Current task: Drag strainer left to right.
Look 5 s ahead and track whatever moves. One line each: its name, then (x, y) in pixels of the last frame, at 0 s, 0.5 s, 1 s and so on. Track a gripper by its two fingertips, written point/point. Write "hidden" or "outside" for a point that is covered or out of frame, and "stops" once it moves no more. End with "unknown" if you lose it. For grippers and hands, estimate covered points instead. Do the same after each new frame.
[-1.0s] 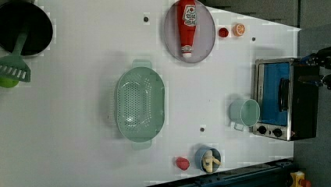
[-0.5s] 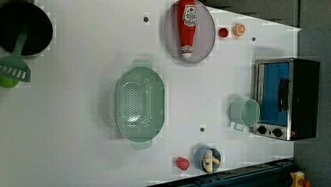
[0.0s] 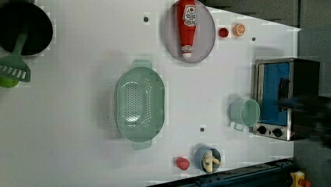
green oval strainer: (140, 104) (140, 104) (140, 104) (140, 104) (141, 105) (143, 106) (158, 103) (180, 98) (200, 99) (213, 98) (219, 100)
black robot gripper: (277, 103)/(305, 132) (160, 118)/(179, 142) (139, 114)/(148, 142) (135, 104)/(140, 130) (139, 100)/(143, 125) (146, 98)/(149, 122) (161, 93)/(163, 116) (184, 87)/(185, 110) (203, 89)/(204, 110) (213, 88)/(215, 109) (220, 91)/(221, 111)

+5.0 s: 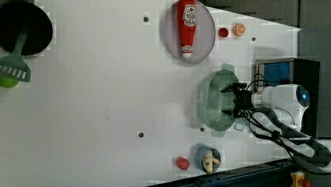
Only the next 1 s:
black robot gripper: (220, 91)/(222, 111) (231, 89)/(238, 110) (271, 93)/(281, 117)

